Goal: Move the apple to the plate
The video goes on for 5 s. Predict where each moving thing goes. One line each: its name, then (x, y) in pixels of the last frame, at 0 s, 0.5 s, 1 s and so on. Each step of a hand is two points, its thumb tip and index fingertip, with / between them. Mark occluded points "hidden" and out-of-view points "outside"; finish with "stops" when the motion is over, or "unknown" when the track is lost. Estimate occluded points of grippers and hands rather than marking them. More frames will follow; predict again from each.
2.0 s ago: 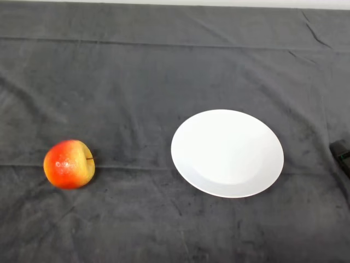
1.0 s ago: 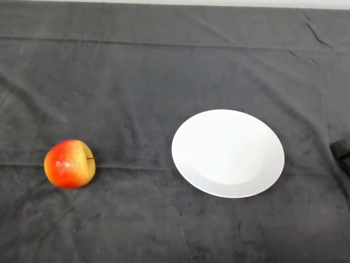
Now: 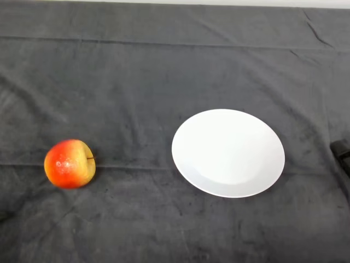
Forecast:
red and yellow apple: (69, 164) (69, 164) (69, 164) (70, 163) (74, 158) (87, 146) (130, 142) (183, 163) (226, 167) (225, 165) (225, 160)
left robot hand: (15, 214)/(0, 137) (38, 209)/(0, 121) (81, 198)/(0, 104) (110, 193)/(34, 89) (107, 168)/(96, 131) (118, 158)/(112, 129) (163, 158)/(159, 125) (213, 182)/(217, 150) (256, 190)/(265, 158) (253, 188)/(262, 158) (254, 185)/(259, 118)

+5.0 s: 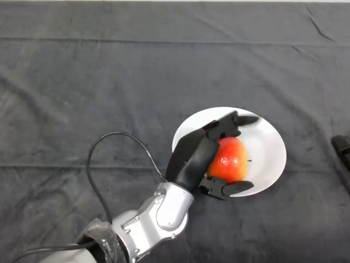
red and yellow apple: (225, 160) (219, 159) (215, 146) (209, 133) (205, 139) (211, 144) (209, 134) (208, 140) (208, 140) (206, 135) (209, 138)
left robot hand: (254, 185)/(259, 118) (243, 197)/(232, 79) (219, 164)/(198, 27) (138, 163)/(78, 31) (50, 161)/(0, 52) outside outside outside outside outside outside
right robot hand: (334, 139)/(349, 127) (334, 139)/(349, 127) (334, 139)/(349, 127) (334, 139)/(349, 127) (334, 141)/(349, 128) (334, 142)/(349, 129) (333, 142)/(349, 130) (333, 143)/(349, 130) (332, 144)/(349, 131) stops

